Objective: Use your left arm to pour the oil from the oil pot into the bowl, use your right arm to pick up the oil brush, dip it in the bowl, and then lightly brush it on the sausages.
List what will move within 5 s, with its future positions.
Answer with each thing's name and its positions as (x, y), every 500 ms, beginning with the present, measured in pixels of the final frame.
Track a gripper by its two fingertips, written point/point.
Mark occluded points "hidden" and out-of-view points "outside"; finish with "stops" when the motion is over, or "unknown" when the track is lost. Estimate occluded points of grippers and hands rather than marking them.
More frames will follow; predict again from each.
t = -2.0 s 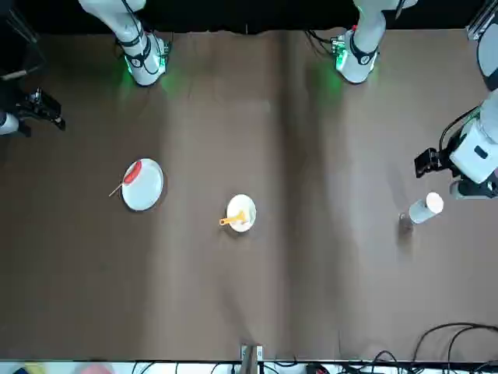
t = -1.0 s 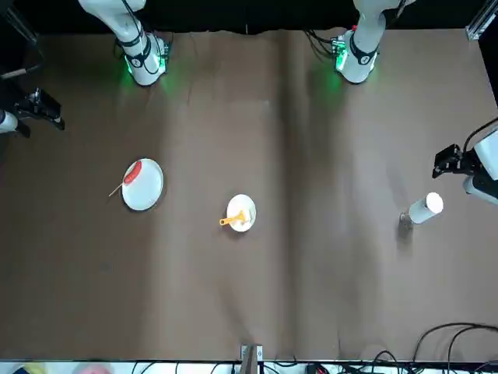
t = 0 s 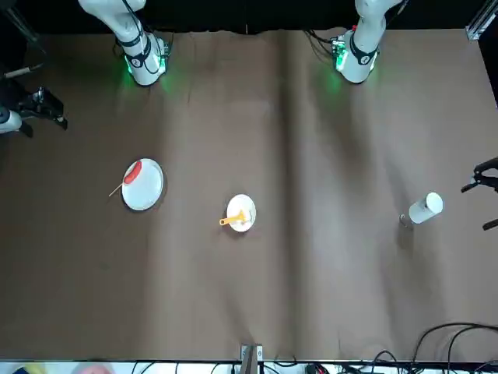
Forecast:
right gripper: (461, 191)/(483, 228) (458, 200)/(475, 236) (440, 196)/(454, 229) (437, 194)/(450, 227) (436, 192)/(448, 225) (435, 191)/(447, 223) (433, 189)/(444, 221) (434, 190)/(445, 223) (436, 191)/(447, 223) (433, 189)/(444, 221) (425, 189)/(433, 220)

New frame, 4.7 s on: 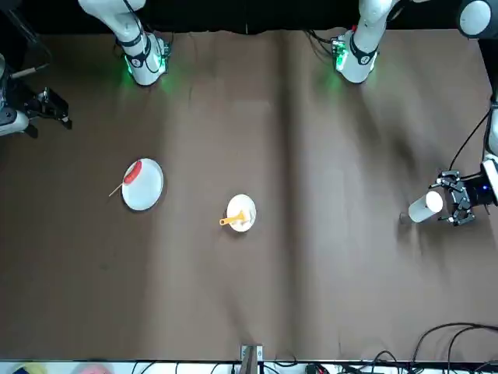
oil pot with white lid: (421, 210) (421, 210) (422, 212) (422, 214) (422, 220) (412, 232) (375, 241) (321, 241) (279, 221) (258, 209) (261, 214)
left gripper: (71, 129)/(68, 109) (70, 129)/(67, 109) (70, 129)/(67, 109) (70, 129)/(67, 109) (70, 129)/(67, 109) (70, 129)/(67, 109) (75, 129)/(72, 108) (86, 130)/(82, 110) (106, 139)/(102, 120) (135, 154)/(130, 140) (152, 164)/(146, 155)
right gripper: (429, 188)/(438, 220) (421, 189)/(429, 220) (417, 196)/(426, 226) (414, 203)/(423, 232) (411, 211)/(419, 234) (399, 222)/(405, 244) (364, 229)/(368, 252) (316, 226)/(318, 250) (272, 210)/(274, 232) (250, 200)/(254, 220) (254, 204)/(258, 225)

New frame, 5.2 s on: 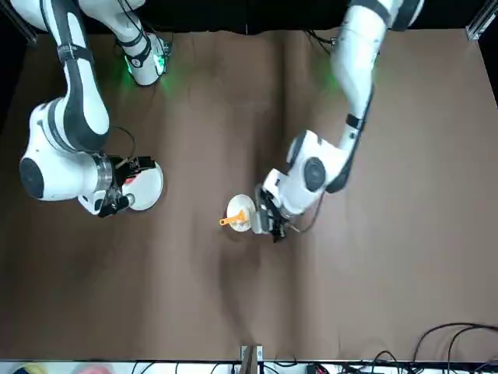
oil pot with white lid: (265, 219) (322, 228) (378, 219) (404, 213) (407, 214) (407, 216) (406, 217) (406, 217) (405, 217) hidden (405, 217)
orange-handled oil brush: (237, 218) (237, 218) (237, 218) (237, 218) (237, 218) (237, 218) (236, 218) (236, 218) (235, 219) (235, 213) (217, 200)
left gripper: (155, 167)/(149, 158) (185, 180)/(179, 171) (205, 210)/(199, 200) (220, 219)/(214, 209) (224, 221)/(219, 211) (225, 222)/(221, 211) (227, 222)/(222, 212) (227, 222)/(223, 213) (227, 223)/(225, 217) (228, 217)/(226, 212) (208, 207)/(206, 203)
right gripper: (257, 207)/(261, 229) (316, 215)/(317, 238) (368, 207)/(369, 229) (392, 204)/(395, 225) (397, 203)/(400, 227) (397, 203)/(401, 231) (406, 201)/(411, 232) (427, 196)/(436, 230) (425, 194)/(439, 229) (372, 201)/(383, 224) (376, 184)/(380, 201)

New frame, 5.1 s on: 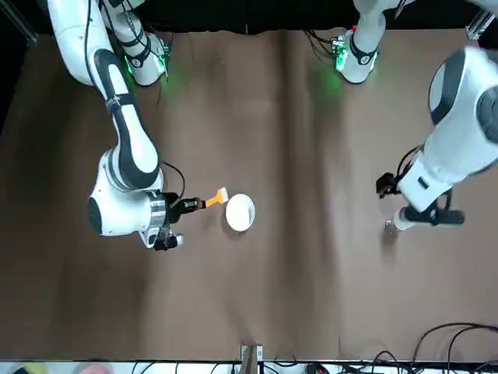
orange-handled oil brush: (215, 199) (176, 184) (137, 176) (129, 176) (129, 179) (127, 185) (121, 193) (131, 179) hidden (125, 192) (161, 194)
left gripper: (205, 206)/(203, 202) (167, 193)/(165, 189) (132, 184)/(129, 180) (123, 185)/(120, 181) (125, 188)/(121, 185) (123, 194)/(119, 190) (118, 199)/(114, 196) (129, 188)/(125, 185) (139, 182)/(135, 180) (126, 197)/(122, 194) (155, 202)/(153, 198)
right gripper: (377, 182)/(381, 198) (390, 169)/(394, 186) (393, 169)/(397, 185) (398, 164)/(403, 180) (394, 170)/(398, 184) (401, 169)/(404, 182) (422, 151)/(425, 164) (435, 152)/(438, 163) (450, 163)/(454, 173) (452, 165)/(456, 175) (454, 166)/(457, 176)

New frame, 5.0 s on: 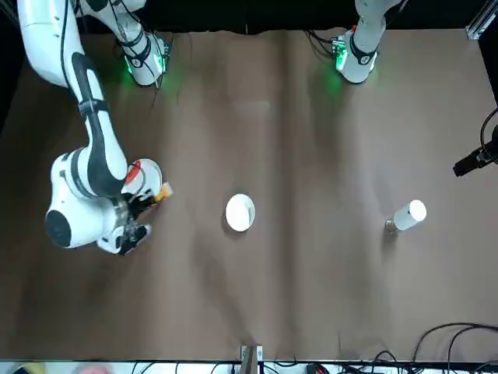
orange-handled oil brush: (161, 194) (220, 201) (232, 210) (233, 213) (234, 216) (236, 218) stops
left gripper: (155, 202)/(153, 198) (212, 207)/(211, 202) (224, 216)/(223, 212) (225, 219)/(224, 214) (226, 222)/(226, 217) (225, 226)/(225, 217) (219, 225)/(219, 217) (211, 223)/(212, 216) (175, 201)/(175, 191) (128, 172)/(126, 155) (107, 151)/(106, 130)

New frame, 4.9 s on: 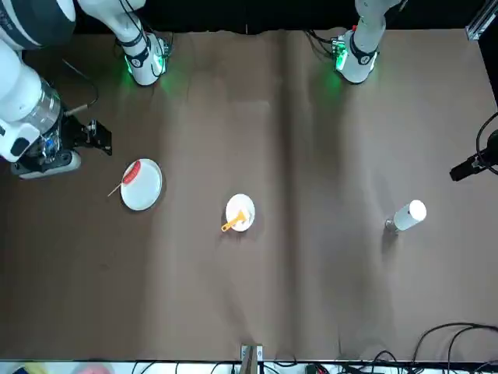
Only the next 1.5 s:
left gripper: (111, 155)/(111, 135) (97, 139)/(95, 118) (86, 126)/(84, 104) (82, 120)/(81, 98)
right gripper: (450, 171)/(454, 181) (436, 169)/(440, 181) (423, 165)/(427, 180) (416, 161)/(421, 178)

